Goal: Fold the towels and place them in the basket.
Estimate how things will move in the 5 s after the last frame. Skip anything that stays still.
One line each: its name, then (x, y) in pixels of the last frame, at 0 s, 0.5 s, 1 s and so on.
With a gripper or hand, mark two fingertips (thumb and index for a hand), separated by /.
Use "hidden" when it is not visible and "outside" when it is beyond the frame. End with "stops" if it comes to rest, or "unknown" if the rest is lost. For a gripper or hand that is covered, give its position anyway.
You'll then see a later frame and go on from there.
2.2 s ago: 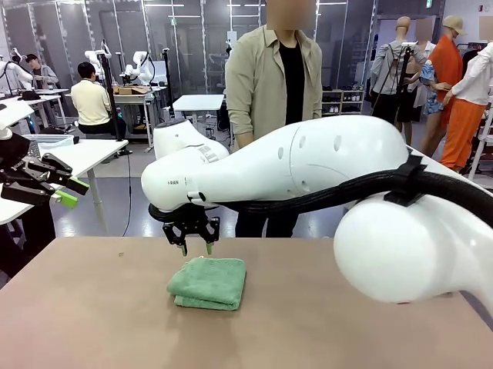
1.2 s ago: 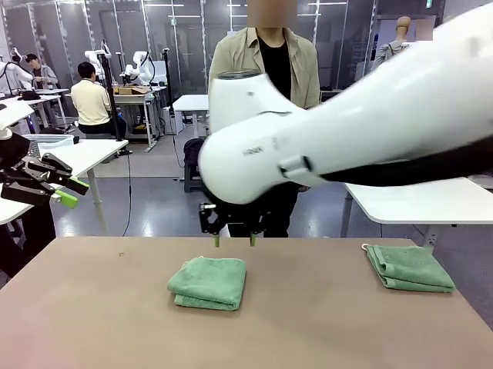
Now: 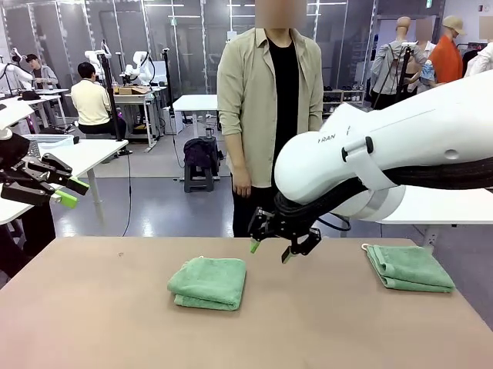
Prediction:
green towel: (209, 283) (209, 283) (209, 283) (209, 283) (209, 283) (209, 283) (209, 283) (209, 283) (209, 283) (210, 284) (233, 285)
hand on the left: (250, 191)/(246, 197) (248, 191)/(245, 196) (242, 191)/(239, 197) (235, 192)/(232, 198) (228, 194)/(225, 199) (221, 196)/(218, 201) (213, 199)/(209, 204) (209, 199)/(206, 204) (219, 198)/(215, 204) (234, 196)/(230, 202) (247, 195)/(243, 201)
robot's right gripper: (281, 260)/(251, 249) (282, 274)/(256, 263) (263, 271)/(239, 260) (254, 275)/(231, 262) (250, 280)/(228, 267) (246, 283)/(228, 272) (242, 282)/(231, 276) (238, 280)/(237, 279) (239, 280)/(238, 279) (238, 280)/(237, 280) (245, 278)/(244, 278)

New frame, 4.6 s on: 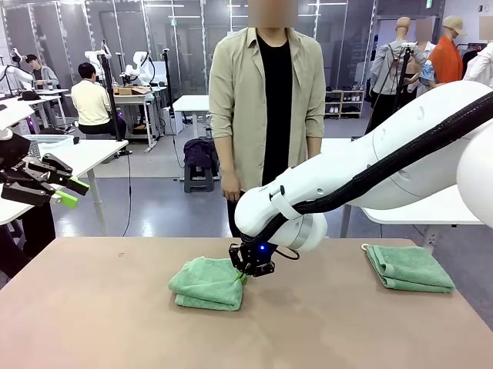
green towel: (210, 284) (239, 285) (269, 287) (301, 275) (337, 255) (353, 248) (364, 243) (369, 244) (379, 238) (384, 234) (387, 239)
hand on the left: (239, 195)/(235, 201) (249, 195)/(245, 201) (259, 195)/(255, 201) (260, 196)/(256, 202) (256, 197)/(252, 203) (247, 199)/(243, 205) (237, 201)/(233, 208) (236, 202)/(232, 208) (239, 202)/(235, 208) stops
hand on the right: outside outside outside outside (320, 194)/(320, 201) (312, 194)/(313, 201) (302, 194)/(303, 201) (301, 195)/(302, 202) (304, 194)/(305, 201) stops
robot's right gripper: (238, 280)/(237, 280) (250, 276)/(249, 275) (277, 262)/(276, 261) (306, 237)/(305, 237) (337, 217)/(335, 217) (365, 207)/(363, 206) (369, 206)/(367, 206) (370, 207)/(369, 206) (383, 199)/(382, 199) (387, 198)/(386, 198) (390, 205)/(389, 204)

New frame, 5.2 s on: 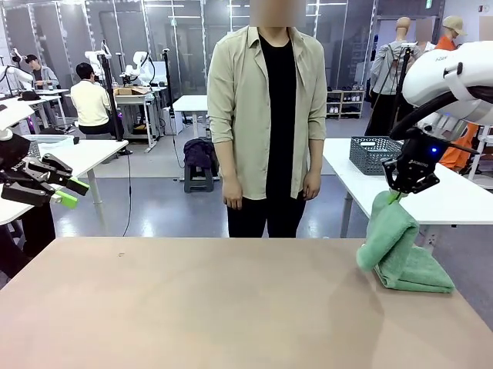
green towel: (389, 238) (391, 234) (387, 238) (400, 245) (409, 248) (416, 257) (419, 263) stops
hand on the left: (241, 204)/(238, 210) (240, 204)/(236, 211) (237, 206)/(234, 212) (235, 208)/(231, 214) (231, 209)/(227, 215) (226, 211)/(222, 217) (219, 212)/(215, 218) (211, 213)/(207, 219) (213, 215)/(209, 221) (222, 216)/(218, 223) (245, 218)/(242, 225)
hand on the right: (304, 193)/(305, 200) (303, 194)/(303, 201) (300, 195)/(301, 202) (299, 196)/(300, 203) (296, 196)/(297, 203) (291, 197)/(292, 204) (286, 198)/(287, 205) (282, 198)/(283, 205) (284, 199)/(285, 206) (330, 205)/(334, 212) (413, 237)/(428, 247)
robot's left gripper: (76, 203)/(87, 191) (76, 203)/(87, 191) (76, 204)/(87, 191) (76, 204)/(87, 191) (76, 204)/(87, 191) (76, 204)/(87, 191) (76, 204)/(87, 191) (76, 204)/(87, 191) (76, 204)/(87, 191) (76, 204)/(87, 191) (62, 131)/(65, 129)
robot's right gripper: (392, 203)/(391, 203) (394, 202)/(393, 201) (389, 206)/(388, 206) (408, 218)/(407, 217) (427, 229)/(423, 228) (439, 226)/(421, 221) (441, 223)/(420, 217) (436, 210)/(403, 201) (438, 214)/(403, 205) (439, 214)/(403, 204) (458, 187)/(423, 168)

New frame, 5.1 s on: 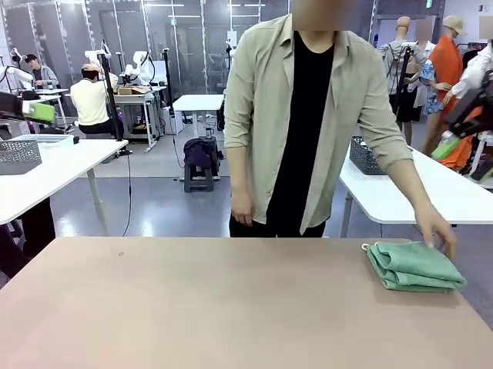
green towel: (419, 263) (416, 263) (367, 232) (341, 161) (361, 120) (381, 152) stops
green towel: (410, 269) (408, 269) (360, 241) (339, 168) (362, 127) (381, 158) stops
hand on the left: (252, 218)/(249, 226) (249, 217)/(246, 225) (263, 214)/(263, 226) (344, 164)/(342, 182) (364, 121)/(371, 137) (391, 141)/(394, 148) (365, 160)/(363, 169) (345, 180)/(339, 189) (324, 196)/(317, 204) (294, 199)/(287, 207) (263, 201)/(257, 209)
hand on the right: (431, 247)/(449, 258) (419, 264)/(450, 268) (370, 218)/(386, 223) (339, 151)/(344, 152) (355, 112)/(359, 116) outside (373, 150)/(383, 149) (361, 140)/(370, 140) (340, 130)/(347, 132) (316, 152)/(322, 151) (293, 173)/(298, 171)
robot's left gripper: (57, 118)/(58, 120) outside outside outside outside outside outside outside outside stops
robot's right gripper: (470, 181)/(435, 159) outside outside outside outside outside outside outside outside stops

